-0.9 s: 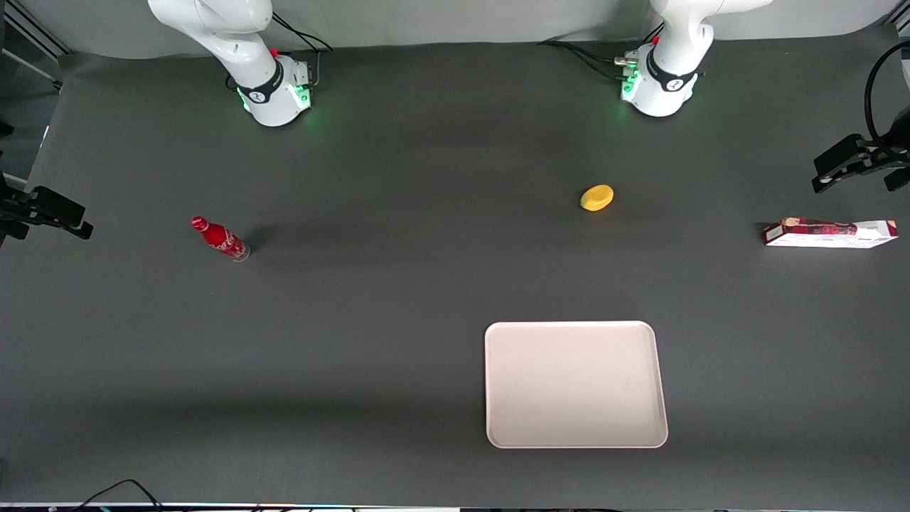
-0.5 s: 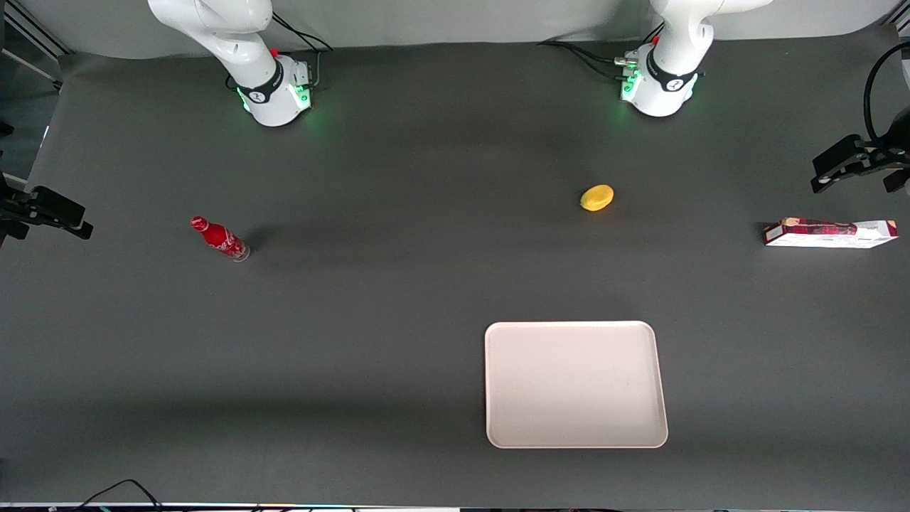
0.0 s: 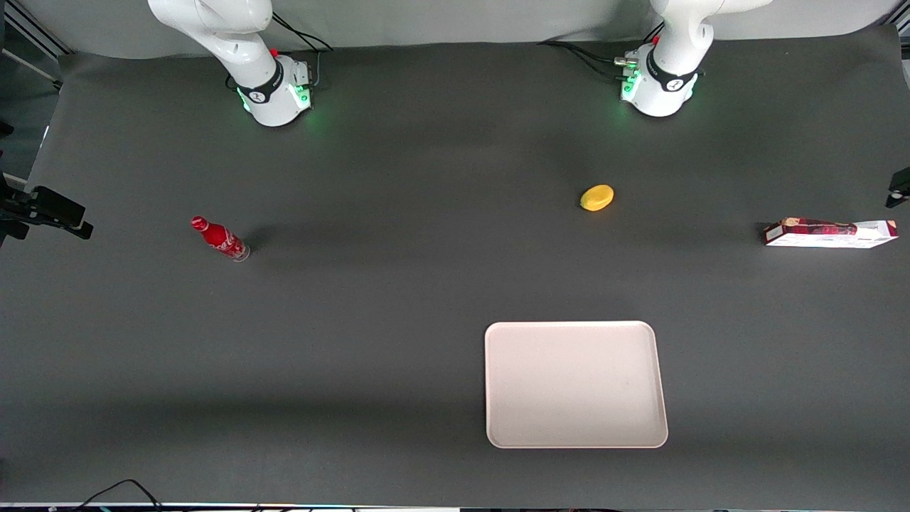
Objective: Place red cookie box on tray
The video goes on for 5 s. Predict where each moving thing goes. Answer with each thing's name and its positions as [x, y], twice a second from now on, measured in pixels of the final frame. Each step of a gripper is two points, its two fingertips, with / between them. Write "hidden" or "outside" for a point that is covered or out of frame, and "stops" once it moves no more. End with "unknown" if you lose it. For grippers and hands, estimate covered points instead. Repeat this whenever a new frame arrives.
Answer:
red cookie box: [832, 233] [832, 233] [832, 233] [832, 233] [832, 233] [831, 234] [829, 242] [840, 250] [842, 267] [797, 288] [706, 347]
gripper: [891, 201]/outside [892, 195]/outside [860, 197]/[879, 234] [834, 202]/[847, 238] [827, 208]/[840, 243] [819, 220]/[826, 244] [823, 236]/[824, 241] [840, 244]/[842, 247] [863, 264]/[867, 267] [789, 294]/[793, 297] [699, 362]/[703, 362]

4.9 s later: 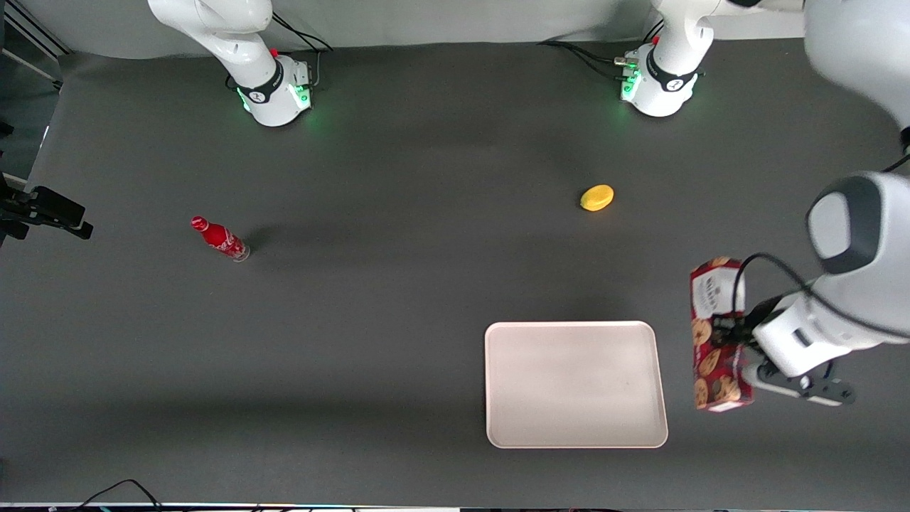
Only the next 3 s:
red cookie box: [721, 334] [664, 381] [654, 384] stops
gripper: [714, 341]/[719, 342] [660, 386]/[664, 386] [650, 390]/[654, 390] [650, 388]/[653, 388] [642, 396]/[676, 397] [695, 363]/[745, 365] [769, 275]/[831, 280]

